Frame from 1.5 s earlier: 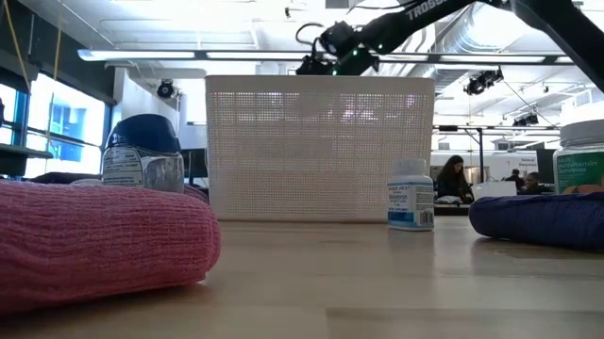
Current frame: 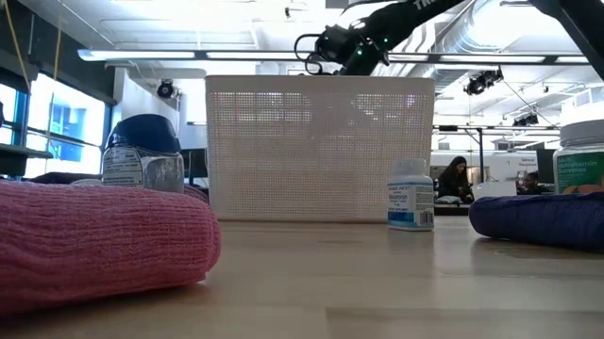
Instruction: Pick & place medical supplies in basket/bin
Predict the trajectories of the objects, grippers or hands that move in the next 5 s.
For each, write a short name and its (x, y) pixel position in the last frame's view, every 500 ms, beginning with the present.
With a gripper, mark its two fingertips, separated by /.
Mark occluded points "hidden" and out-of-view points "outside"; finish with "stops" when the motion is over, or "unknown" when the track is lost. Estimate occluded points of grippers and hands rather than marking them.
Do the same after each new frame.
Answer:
robot's left gripper: outside outside outside outside outside (179, 13)/outside (207, 44)/outside (194, 63)/(174, 29) (205, 62)/(179, 30) (199, 67)/(139, 18) (162, 106)/(96, 68)
robot's right gripper: (309, 135)/(314, 138) (321, 105)/(326, 108) (314, 15)/(325, 34) outside outside outside/(430, 3) outside/(419, 15) outside outside outside outside

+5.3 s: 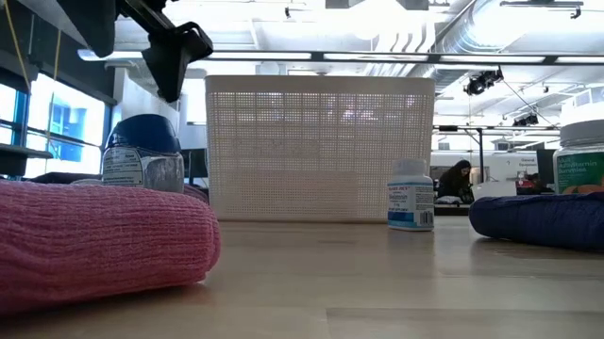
clear jar with blue lid: (143, 173) (143, 173) (143, 173) (145, 173) (170, 137) (201, 92) (296, 18) (332, 0) (296, 60) hidden hidden
robot's left gripper: (169, 100)/(97, 51) (175, 119)/(96, 84) (180, 151)/(103, 132) (162, 189)/(97, 180) (167, 166)/(121, 151) (195, 126)/(157, 105) (288, 18)/outside outside (283, 66)/(287, 58) (290, 129)/(287, 124) (280, 139)/(279, 133)

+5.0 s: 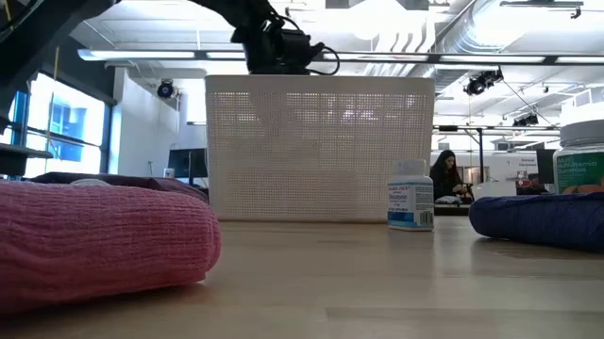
robot's left gripper: (280, 139)/(279, 133) (346, 101)/(350, 95) (345, 116)/(350, 112) (265, 141)/(267, 135) (258, 152)/(256, 145) (252, 152)/(251, 143) (278, 121)/(280, 114) (287, 71)/(292, 61) (301, 14)/outside outside outside
robot's right gripper: outside outside outside outside outside/(419, 0) outside/(419, 1) outside/(419, 1) outside/(470, 4) outside outside outside

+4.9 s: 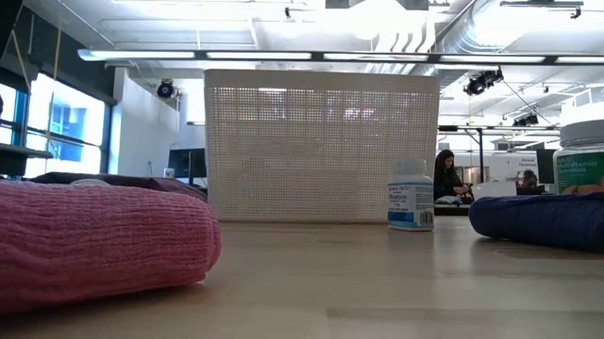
multivitamin jar with green label: (587, 174) (587, 174) (587, 174) (587, 174) (587, 174) (586, 174) (590, 173) (595, 173) (601, 172) stops
robot's right gripper: outside outside outside outside outside/(593, 94) (602, 121)/(585, 135) (577, 126)/(568, 136) (556, 124)/(552, 132) (577, 117)/(574, 128) (577, 122)/(584, 135) outside

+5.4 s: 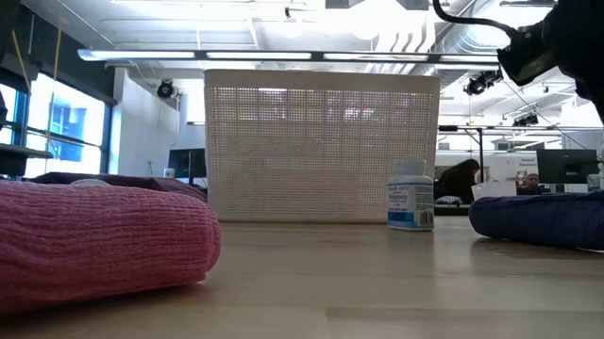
multivitamin jar with green label: hidden hidden hidden hidden hidden hidden (465, 22) (363, 31) hidden hidden hidden
robot's right gripper: outside outside outside outside outside outside outside outside (282, 60)/(298, 75) (295, 124)/(316, 133) (262, 133)/(289, 149)

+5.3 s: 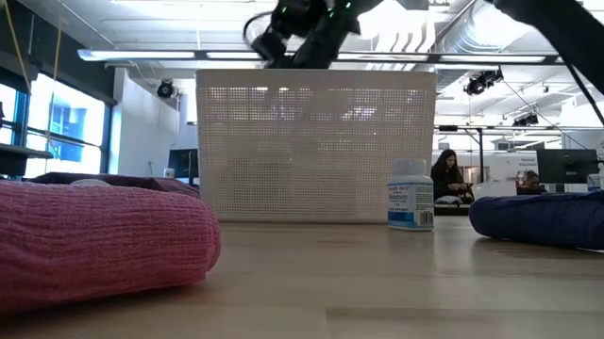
robot's right gripper: (266, 111)/(292, 129) outside/(344, 28) outside outside outside outside outside outside outside outside outside

